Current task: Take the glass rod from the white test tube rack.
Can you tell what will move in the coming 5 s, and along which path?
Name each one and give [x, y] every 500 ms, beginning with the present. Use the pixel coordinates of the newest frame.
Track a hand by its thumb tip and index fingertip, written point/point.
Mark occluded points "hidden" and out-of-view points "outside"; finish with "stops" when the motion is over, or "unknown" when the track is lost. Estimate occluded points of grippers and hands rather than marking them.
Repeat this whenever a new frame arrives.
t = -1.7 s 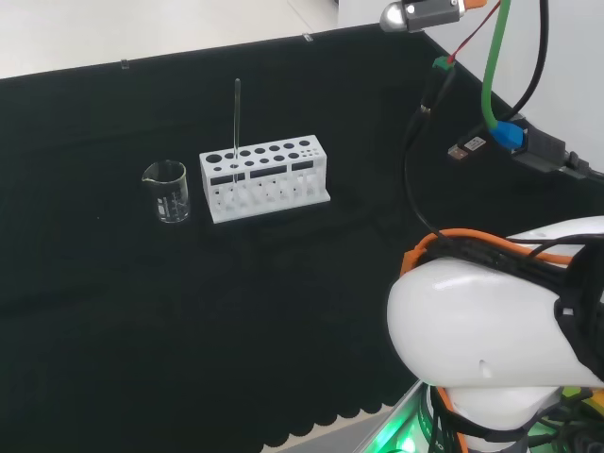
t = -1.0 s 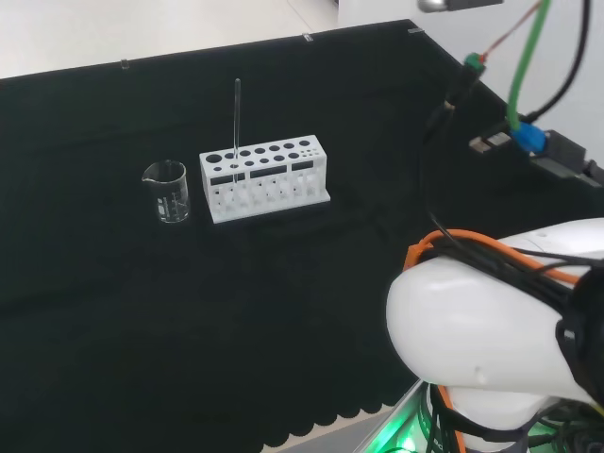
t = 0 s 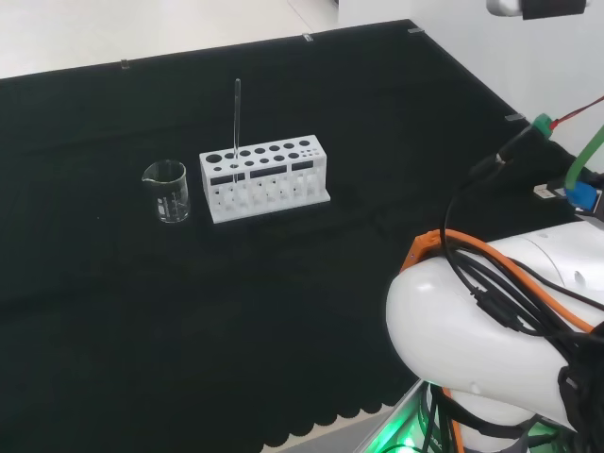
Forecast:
five-fingered robot hand: outside outside outside outside outside outside [281, 26]/[284, 2] [264, 39]/[265, 8] [247, 53]/[246, 20] [236, 64]/[234, 33] [230, 76]/[228, 48]

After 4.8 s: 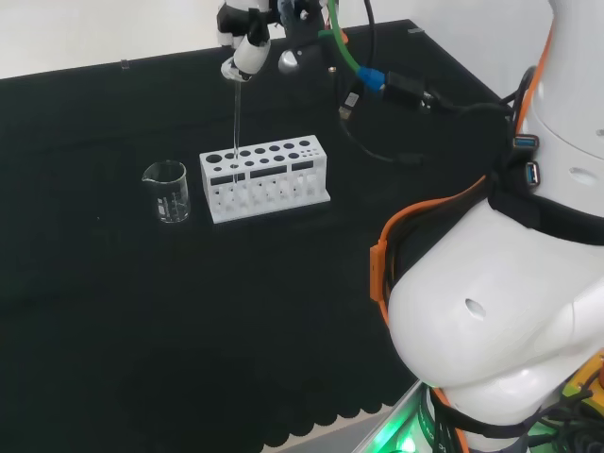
clear glass rod: [236, 141] [236, 141] [236, 141] [236, 141] [236, 141] [236, 141] [236, 141] [236, 141] [234, 140] [234, 136] [240, 123]
five-fingered robot hand: [229, 72]/[227, 42] [232, 83]/[230, 56] [235, 94]/[232, 70] [242, 100]/[239, 76] [253, 102]/[251, 80] [234, 101]/[232, 79] [234, 103]/[232, 82] [237, 103]/[234, 88] [233, 105]/[232, 95] [235, 100]/[231, 89] [244, 89]/[241, 76]

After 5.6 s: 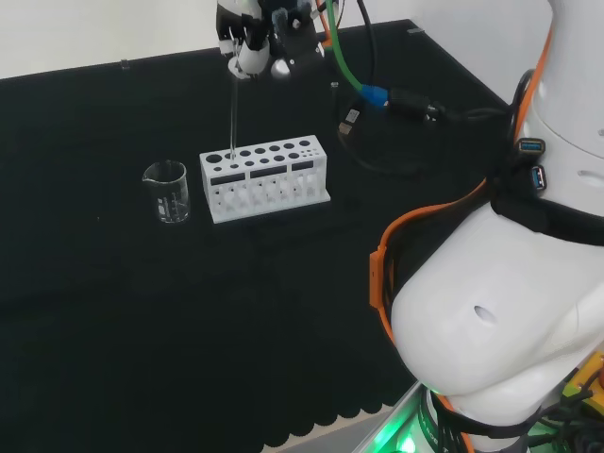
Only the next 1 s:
clear glass rod: [234, 101] [231, 86] [238, 79]
five-fingered robot hand: [236, 69]/[232, 55] [234, 54]/[229, 39] [239, 48]/[235, 31]

